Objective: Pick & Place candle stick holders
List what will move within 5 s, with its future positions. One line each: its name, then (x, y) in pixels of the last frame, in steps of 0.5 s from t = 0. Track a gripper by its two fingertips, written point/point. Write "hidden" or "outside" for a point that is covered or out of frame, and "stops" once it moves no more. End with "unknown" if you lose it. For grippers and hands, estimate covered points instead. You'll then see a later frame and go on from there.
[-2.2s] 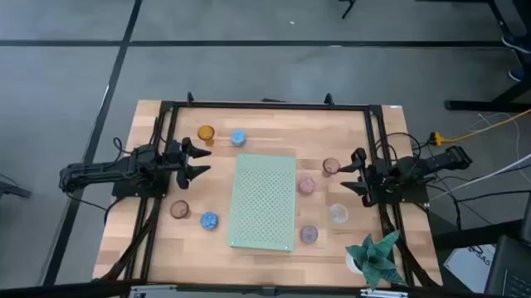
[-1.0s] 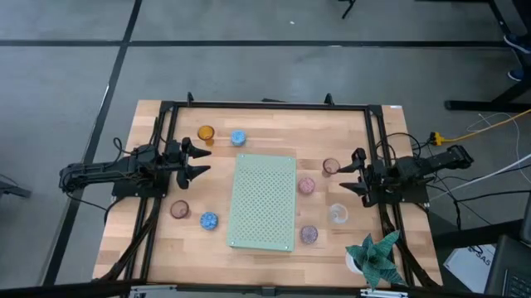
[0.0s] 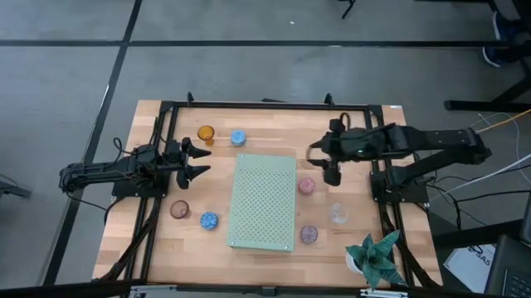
robot's right gripper: (308, 161)/(310, 148) (328, 174)/(332, 163) (330, 180)/(333, 170) (332, 176)/(334, 167) (330, 175)/(330, 172) (333, 171)/(333, 170) (328, 156)/(328, 155) (305, 151)/(305, 150) (288, 165)/(287, 164) (283, 172)/(283, 171) (284, 174)/(282, 166)

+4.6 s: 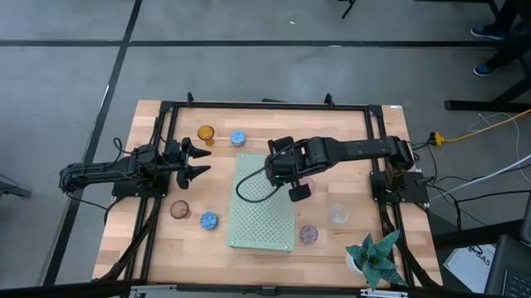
robot's right gripper: (283, 171)/(283, 170) (285, 174)/(282, 164) (289, 174)/(290, 158) (307, 184)/(310, 170) (328, 202)/(332, 189) (333, 220)/(338, 207) (332, 225)/(337, 213) (332, 228)/(336, 216) (333, 227)/(336, 219) (335, 223)/(335, 222) (338, 212)/(339, 211)

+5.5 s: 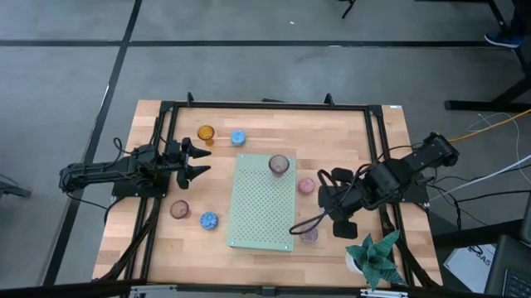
robot's right gripper: (329, 209)/(329, 208) (313, 209)/(313, 208) (294, 205)/(293, 204) (289, 198)/(288, 197) (289, 200)/(286, 196) (296, 203)/(290, 192) (321, 213)/(315, 197) (328, 230)/(326, 215) (316, 242)/(315, 227) (309, 235)/(306, 221) (310, 245)/(307, 231)

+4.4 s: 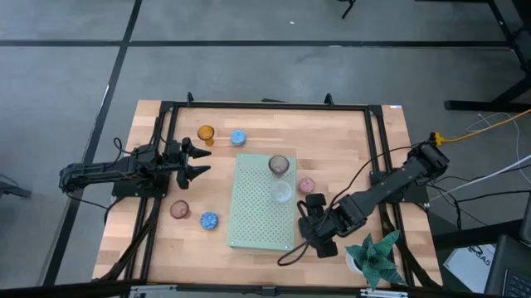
purple glass candle holder: hidden hidden hidden (309, 234) (309, 234) (309, 233) hidden hidden hidden (306, 248) (281, 240)
robot's right gripper: (310, 235)/(307, 221) (309, 243)/(306, 229) (311, 247)/(308, 232) (315, 242)/(316, 226) (313, 244)/(311, 222) (311, 245)/(308, 223) (309, 245)/(306, 224) (314, 249)/(310, 233) (328, 254)/(318, 238) (312, 254)/(303, 236) (277, 248)/(274, 228)

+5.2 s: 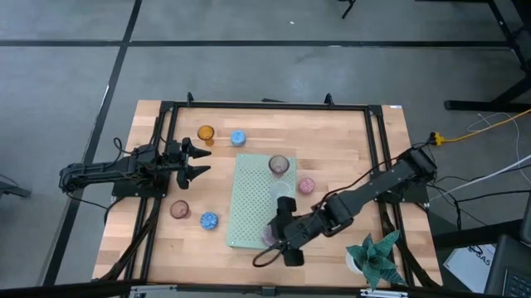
purple glass candle holder: (271, 235) (269, 237) (269, 237) (269, 237) (269, 237) (269, 237) (265, 231) (250, 210) stops
robot's right gripper: (270, 246)/(269, 226) (267, 245)/(268, 225) (268, 248)/(268, 226) (267, 245)/(266, 221) (286, 260)/(282, 251) (287, 255)/(287, 255) (276, 246)/(276, 246) (262, 220)/(262, 220) (274, 243)/(273, 242) (312, 220)/(312, 220) (325, 204)/(325, 195)

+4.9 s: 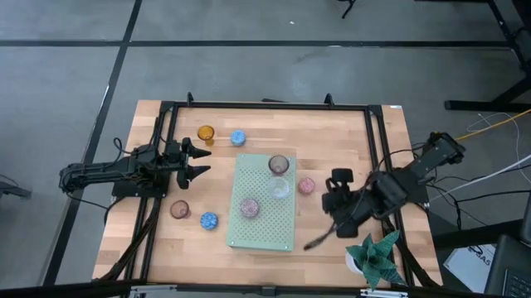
pink glass candle holder: (306, 185) (306, 185) (306, 185) (306, 185) (306, 187) (308, 193) (302, 204) (296, 215) (280, 225) (256, 235) (249, 236)
robot's right gripper: (327, 206)/(327, 200) (312, 200)/(314, 179) (307, 196)/(307, 174) (306, 195)/(306, 174) (305, 195)/(305, 177) (306, 198)/(306, 183) (315, 202)/(316, 187) (302, 220)/(301, 201) (276, 242)/(275, 222) (253, 245)/(254, 224) (247, 246)/(248, 225)

